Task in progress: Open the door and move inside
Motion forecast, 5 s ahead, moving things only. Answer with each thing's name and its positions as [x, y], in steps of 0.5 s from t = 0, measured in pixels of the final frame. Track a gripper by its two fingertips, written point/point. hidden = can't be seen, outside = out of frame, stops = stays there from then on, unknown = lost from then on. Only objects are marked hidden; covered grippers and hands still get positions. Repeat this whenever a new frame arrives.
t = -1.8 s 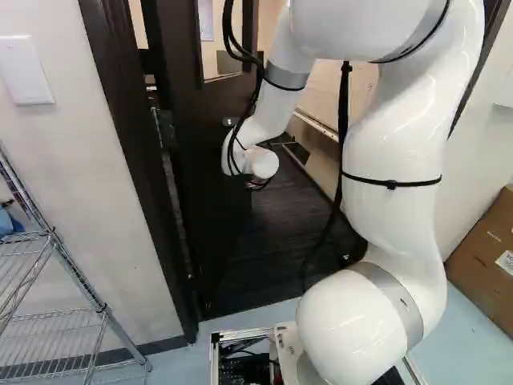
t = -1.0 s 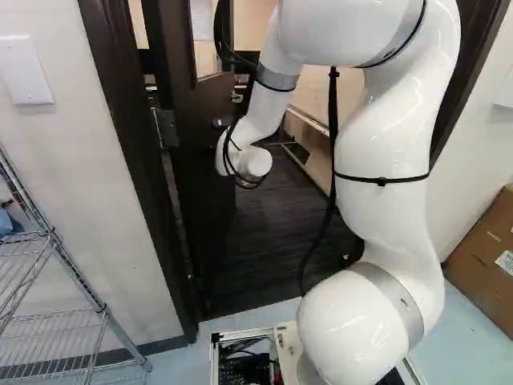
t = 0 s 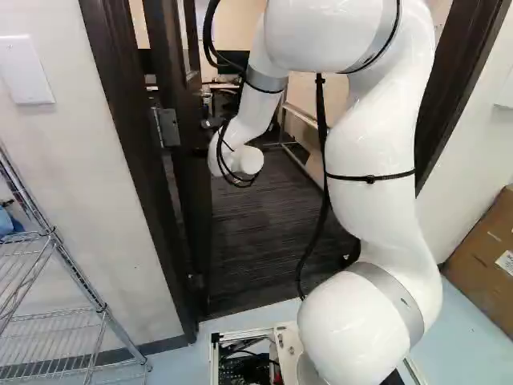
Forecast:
robot's right gripper: [197, 149]/[226, 143] [196, 149]/[224, 142] [199, 148]/[227, 142] [211, 148]/[238, 143] [219, 148]/[247, 144] [223, 149]/[251, 144] [232, 151]/[261, 147] [246, 157]/[277, 154] [257, 166]/[291, 164] [264, 173]/[298, 171] [265, 174]/[300, 173]

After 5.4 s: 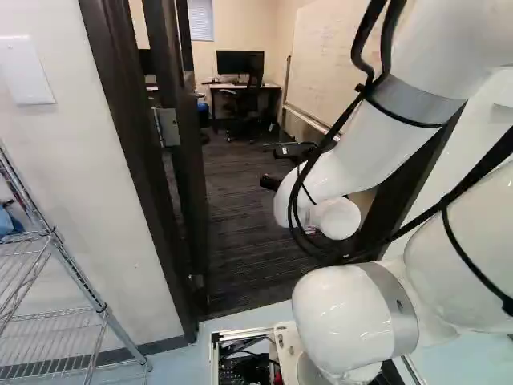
dark brown door with window: [180, 134] [180, 135] [178, 141] [166, 147] [151, 156] [141, 164] [126, 170] [109, 181] [99, 192] [96, 199] [93, 205]

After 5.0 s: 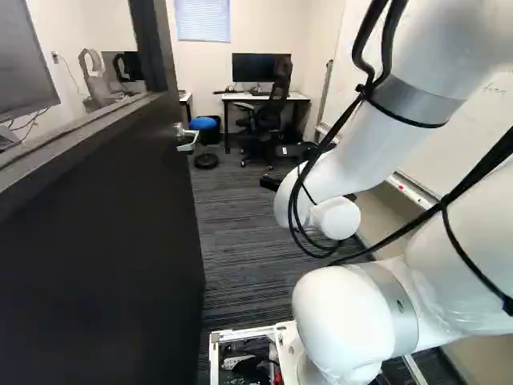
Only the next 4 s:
dark brown door with window: [93, 205] [85, 213] [75, 223] [66, 234] [52, 259] [41, 312] [28, 357] hidden hidden

